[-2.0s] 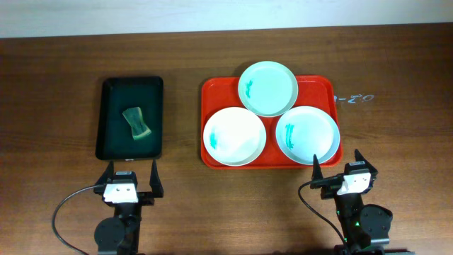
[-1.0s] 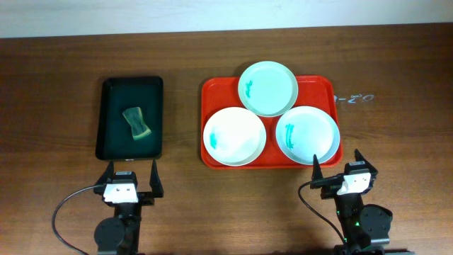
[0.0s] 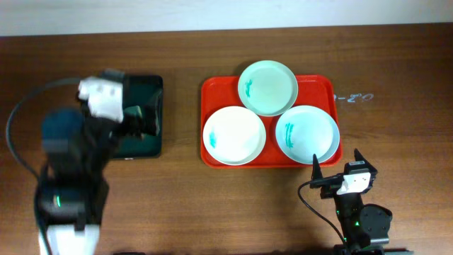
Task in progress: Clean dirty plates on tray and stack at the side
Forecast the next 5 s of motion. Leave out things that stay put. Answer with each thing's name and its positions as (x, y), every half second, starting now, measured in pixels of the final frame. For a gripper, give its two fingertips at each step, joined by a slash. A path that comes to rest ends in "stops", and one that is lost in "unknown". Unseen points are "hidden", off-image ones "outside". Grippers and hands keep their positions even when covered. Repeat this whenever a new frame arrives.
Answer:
green sponge: (137, 123) (137, 125) (137, 127) (135, 129) (129, 120) (149, 131) (230, 136) (234, 134) stops
robot's left gripper: (111, 81)/(156, 91) (116, 115)/(138, 102) (122, 126)/(145, 112) (140, 140)/(141, 139) (129, 125)/(129, 125) (127, 114)/(127, 114) (239, 132)/(239, 132) (120, 109)/(155, 92) (125, 113)/(160, 97) (133, 114)/(167, 98) (177, 115)/(199, 110)
robot's right gripper: (316, 156)/(353, 150) (316, 156)/(353, 150) (316, 156)/(353, 150) (316, 156)/(353, 150) (316, 156)/(353, 150) (316, 156)/(353, 150) (316, 156)/(353, 150) (315, 155)/(353, 149) (320, 116)/(366, 94) (261, 121)/(275, 121) (260, 129)/(264, 129)

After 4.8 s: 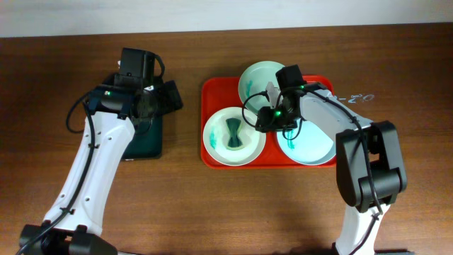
green sponge: (234, 134) (234, 134) (235, 136) (236, 137) (232, 137) (212, 136) (223, 134) (222, 129) (172, 115) (143, 106) (143, 106)
white plate: (234, 136) (234, 136) (235, 136) (236, 136) (236, 136) (234, 136) (233, 136) (235, 129) (250, 94) (260, 72) (328, 73)
robot's left gripper: (140, 110)/(174, 97) (221, 131)/(235, 130) (228, 128)/(237, 128) (232, 133)/(241, 133) (235, 134)/(237, 134) (205, 130)/(205, 130) (209, 141)/(209, 141) (228, 128)/(228, 128) (155, 93)/(155, 93) (136, 97)/(136, 97) (136, 97)/(136, 97)
robot's right gripper: (257, 128)/(269, 128) (260, 134)/(266, 134) (263, 135)/(263, 135) (263, 135)/(263, 135) (263, 135)/(263, 135) (262, 135)/(262, 135) (262, 135)/(262, 135) (261, 135)/(261, 135) (277, 102)/(277, 102) (276, 53)/(276, 53) (336, 81)/(336, 81)

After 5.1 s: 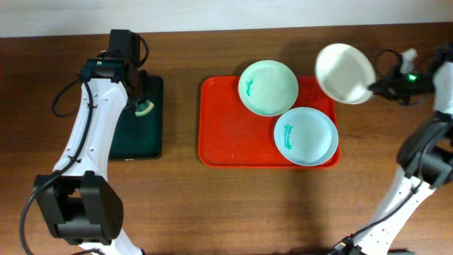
green sponge: (143, 106) (143, 106) (144, 105) (144, 105) (149, 104) (181, 107) (221, 117) (224, 124) (190, 116) (142, 103) (139, 103)
white plate: (345, 74) (370, 92) stops
pale green plate: (268, 88) (268, 88) (275, 85) (279, 83) (267, 90) (244, 107) (235, 115) (232, 114) (244, 105) (271, 91) (326, 83)
robot's left gripper: (136, 97)/(136, 97) (136, 97)/(136, 97) (137, 95)/(137, 95) (137, 95)/(137, 95) (137, 95)/(137, 95) (178, 96)/(178, 96) (231, 110)/(231, 110) (233, 117)/(233, 117) (201, 99)/(201, 99) (131, 96)/(131, 96) (133, 96)/(133, 96)
robot's right gripper: (370, 87)/(370, 87) (388, 96)/(400, 107) (281, 85)/(298, 82) (292, 76)/(312, 77) (297, 88)/(297, 88) (262, 108)/(266, 108) (261, 110)/(261, 110) (258, 110)/(259, 110) (259, 110)/(259, 110) (274, 69)/(275, 69) (312, 62)/(312, 62)

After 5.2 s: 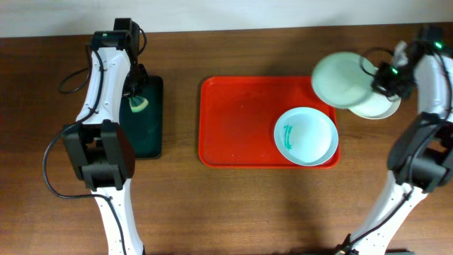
green sponge: (138, 103) (138, 103) (138, 103) (138, 103) (152, 104) (192, 108) (233, 112) (235, 115) (233, 119) (225, 122) (171, 115)
pale green plate: (344, 80) (370, 91) stops
light blue plate: (306, 136) (306, 136) (306, 136) (295, 136) (280, 133) (264, 123) (249, 113) (246, 113) (243, 113) (243, 111) (253, 90)
robot's left gripper: (133, 96)/(133, 96) (133, 95)/(133, 95) (133, 95)/(133, 95) (133, 96)/(133, 96) (134, 96)/(134, 96) (195, 95)/(195, 95) (234, 102)/(234, 102) (233, 99)/(233, 99) (216, 112)/(216, 112) (228, 118)/(228, 118) (167, 87)/(167, 87)
robot's right gripper: (371, 86)/(371, 86) (376, 84)/(390, 98) (302, 120)/(328, 111) (294, 134)/(320, 131) (308, 149)/(315, 149) (283, 117)/(285, 117) (275, 114)/(275, 114) (274, 115)/(274, 115) (270, 116)/(270, 116) (269, 117)/(269, 117) (284, 102)/(284, 102)

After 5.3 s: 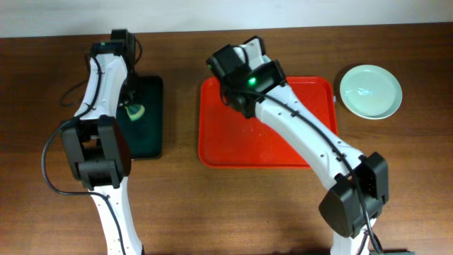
light blue plate: (260, 76) (271, 74) (287, 87) (378, 80) (375, 84) (373, 88) stops
robot's left gripper: (130, 105)/(130, 105) (110, 103)/(139, 88) stops
robot's right gripper: (279, 72)/(279, 71) (289, 58)/(289, 57) (324, 62)/(324, 62) (404, 96)/(407, 100) (383, 90)/(411, 113) (347, 159)/(385, 172) (316, 156)/(352, 151) (313, 157)/(349, 150) (315, 155)/(350, 151) stops

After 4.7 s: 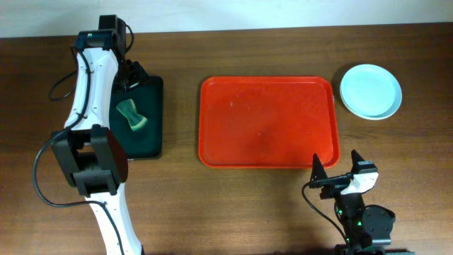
robot's left gripper: (110, 102)/(140, 85) (103, 82)/(139, 69) (92, 125)/(128, 107) (89, 154)/(129, 143) (115, 156)/(156, 158) (110, 163)/(150, 160) (107, 164)/(147, 159) stops

